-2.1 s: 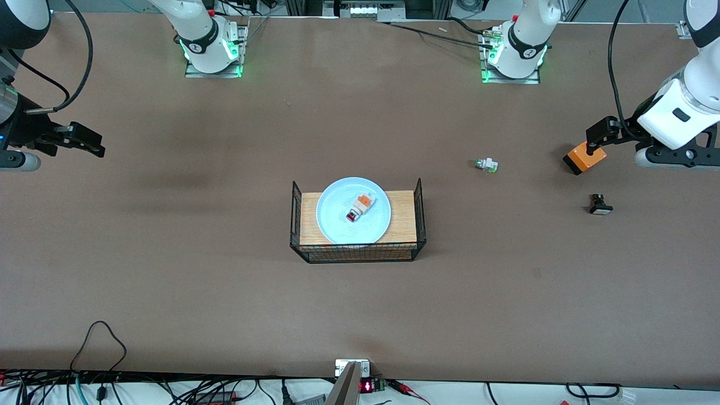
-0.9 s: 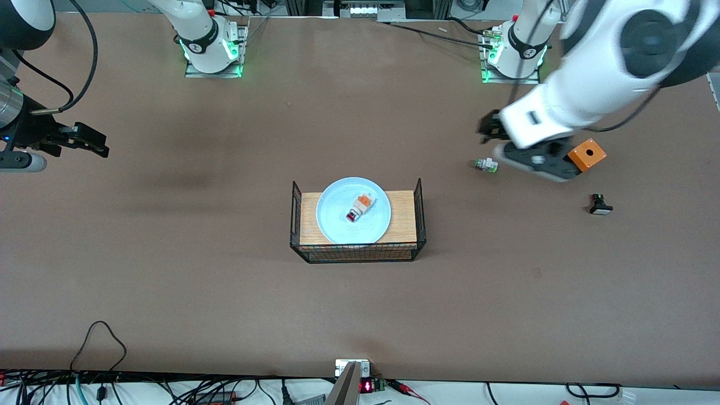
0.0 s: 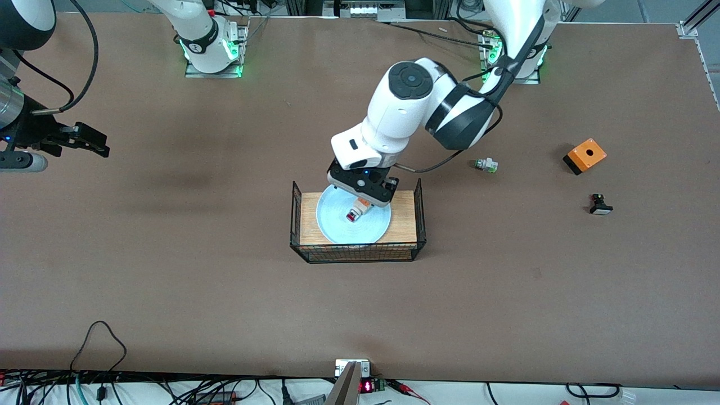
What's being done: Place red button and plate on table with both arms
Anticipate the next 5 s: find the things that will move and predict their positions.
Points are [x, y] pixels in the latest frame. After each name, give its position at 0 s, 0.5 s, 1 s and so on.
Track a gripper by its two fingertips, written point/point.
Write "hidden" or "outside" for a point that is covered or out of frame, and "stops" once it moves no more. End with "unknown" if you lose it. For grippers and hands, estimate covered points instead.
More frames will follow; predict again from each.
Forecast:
red push button: [360, 207] [360, 207] [359, 209] [358, 207] hidden hidden [537, 227] [524, 219] stops
robot's left gripper: [338, 186]/[371, 202] [344, 195]/[374, 210] [349, 197]/[369, 207] [351, 194]/[365, 201] [432, 182]/[449, 186] [516, 205]/[532, 209] [531, 221]/[545, 225] [520, 215]/[532, 219] [520, 212]/[547, 222] [545, 190]/[581, 198] [585, 166]/[630, 172]
robot's right gripper: [62, 153]/[105, 153] [65, 153]/[109, 153] [64, 153]/[107, 153] [66, 153]/[109, 153] [70, 152]/[112, 155] [148, 147]/[186, 155] [257, 139]/[286, 161] [304, 163]/[323, 190] [317, 175]/[335, 202] [322, 182]/[336, 203] [330, 192]/[332, 194]

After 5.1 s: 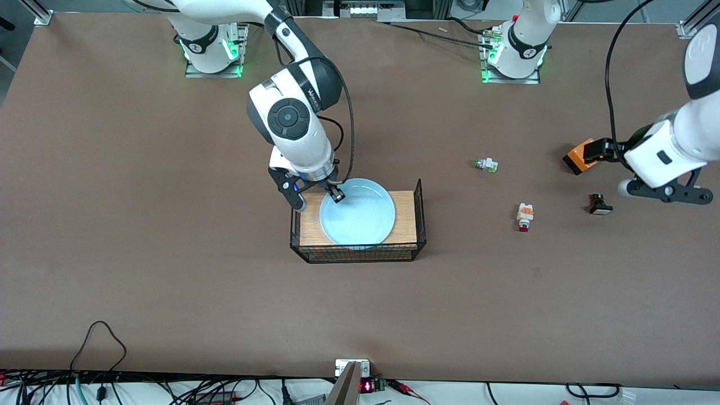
light blue plate: [357, 214] [345, 202] [324, 190] [232, 202] [197, 205] [190, 204] [191, 196] [196, 189] stops
robot's left gripper: [587, 160]/[631, 166] [578, 153]/[621, 158] [584, 151]/[627, 154] stops
robot's right gripper: [332, 191]/[333, 193] [339, 172]/[340, 173] [301, 158]/[302, 159] [200, 176]/[201, 177] [139, 188]/[139, 189] [154, 198]/[155, 198] [159, 189]/[160, 189] [165, 180]/[166, 180] [152, 183]/[170, 186] [114, 192]/[145, 195] [85, 184]/[121, 185]

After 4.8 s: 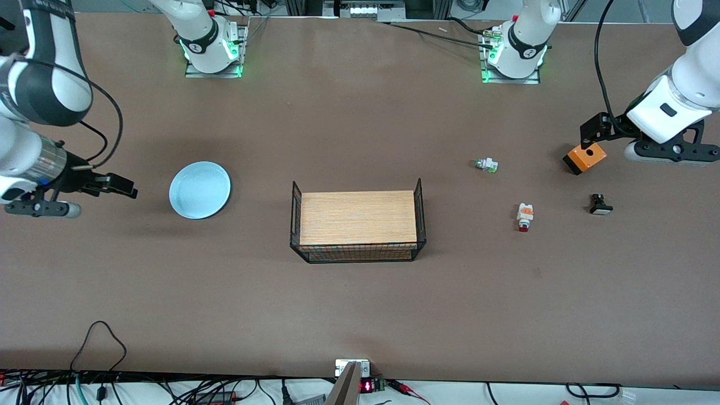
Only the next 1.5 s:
robot's right gripper: [99, 192]/[133, 194] [68, 174]/[107, 175] [71, 169]/[112, 169] [72, 164]/[113, 164]

